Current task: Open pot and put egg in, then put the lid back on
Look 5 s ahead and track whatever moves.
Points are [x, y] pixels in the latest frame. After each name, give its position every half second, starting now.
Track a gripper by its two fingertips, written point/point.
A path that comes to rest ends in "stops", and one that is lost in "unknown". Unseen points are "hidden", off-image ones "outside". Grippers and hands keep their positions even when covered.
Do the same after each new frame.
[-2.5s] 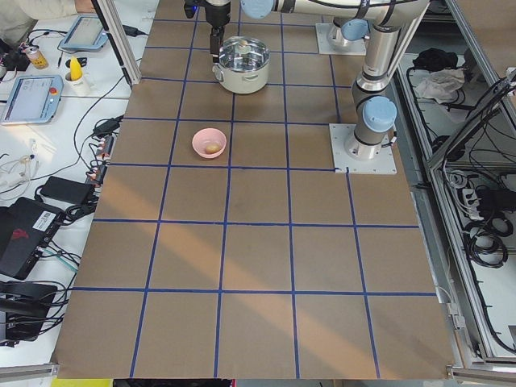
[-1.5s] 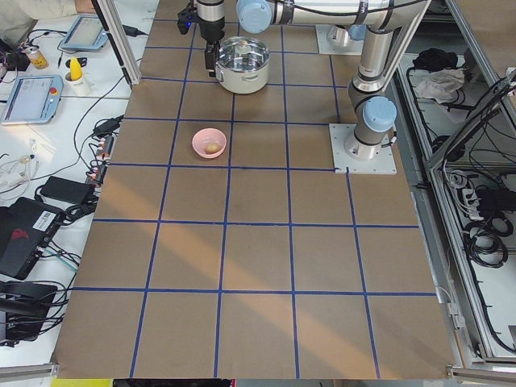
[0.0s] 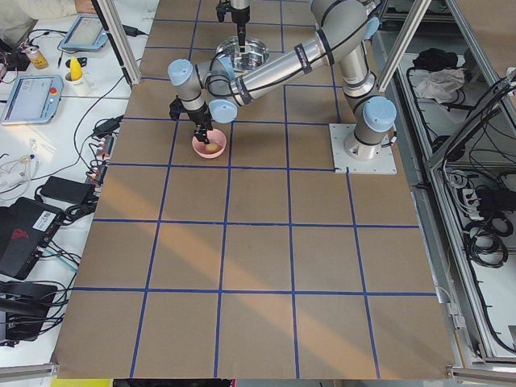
brown egg: [212, 148] [212, 148] [212, 148] [213, 147] [213, 146] [213, 146] [214, 145] [214, 144] [215, 141] [222, 122] [222, 91]
glass pot lid: [243, 52] [243, 52] [242, 41] [240, 21] [240, 14] [240, 6] [239, 0] [239, 0] [239, 0] [239, 0] hidden
robot's left gripper: [208, 143]/[211, 130] [209, 146]/[213, 134] [210, 148]/[214, 136] [212, 150]/[215, 138] [212, 150]/[215, 139] [212, 150]/[215, 139] [212, 152]/[215, 140] [213, 150]/[215, 142] [216, 146]/[217, 137] [222, 127]/[223, 119] [221, 91]/[222, 84]
robot's right gripper: [243, 53]/[243, 41] [243, 52]/[243, 45] [241, 47]/[241, 41] [240, 18]/[240, 12] outside stops

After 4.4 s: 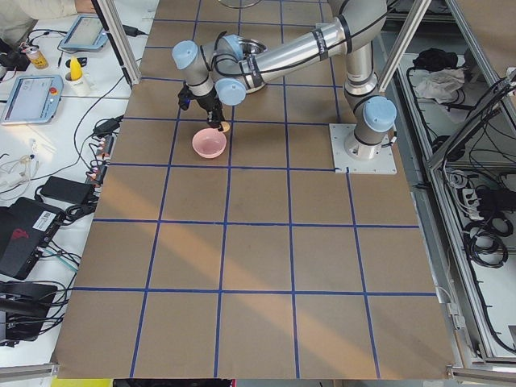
brown egg: [223, 127] [221, 93] [226, 74] [232, 55] hidden hidden hidden hidden hidden hidden hidden
glass pot lid: [239, 0] hidden hidden hidden hidden hidden hidden hidden hidden [242, 44] [243, 51]
robot's left gripper: [222, 130]/[223, 122] [222, 97]/[222, 90] [224, 64]/[225, 58] [232, 55]/[234, 49] [234, 55]/[236, 49] [233, 53]/[236, 42] [225, 63]/[227, 52] [215, 79]/[215, 66] [213, 88]/[212, 75] stops
robot's right gripper: outside outside outside outside outside outside outside [243, 2]/outside [242, 28]/[243, 22] [242, 40]/[242, 34] [241, 46]/[242, 40]

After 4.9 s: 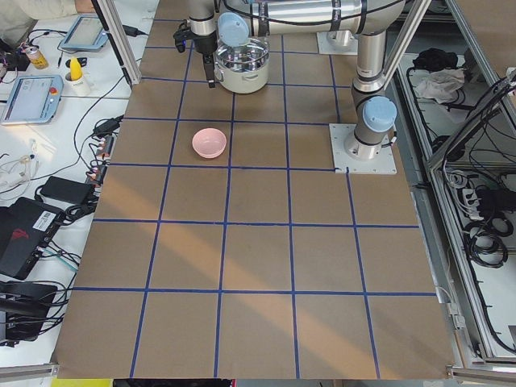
robot's left gripper: [213, 88]/[211, 74] [213, 88]/[211, 74] [215, 84]/[213, 70] [227, 63]/[225, 48] [230, 58]/[227, 42] stops
robot's right gripper: [242, 46]/[242, 40] [242, 48]/[242, 42] [243, 50]/[243, 44] [244, 50]/[244, 44] [244, 51]/[245, 45] [244, 51]/[244, 45] [242, 51]/[242, 45] [241, 51]/[241, 42] [233, 34]/[233, 24] outside outside

